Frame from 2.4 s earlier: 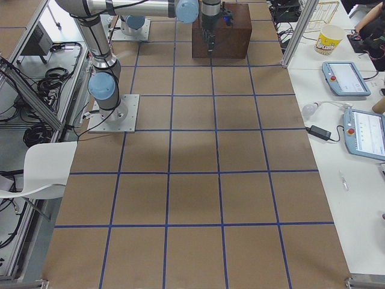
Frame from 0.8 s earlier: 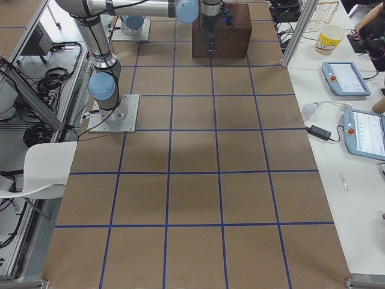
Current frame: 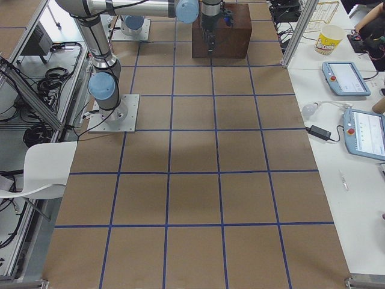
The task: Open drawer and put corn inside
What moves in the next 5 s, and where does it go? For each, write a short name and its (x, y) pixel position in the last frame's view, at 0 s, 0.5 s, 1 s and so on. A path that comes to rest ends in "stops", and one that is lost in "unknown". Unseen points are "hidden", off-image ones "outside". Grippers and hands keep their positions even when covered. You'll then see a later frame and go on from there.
light wooden drawer: hidden hidden hidden hidden hidden hidden (223, 13) (223, 10) (223, 8) (223, 6) (223, 4)

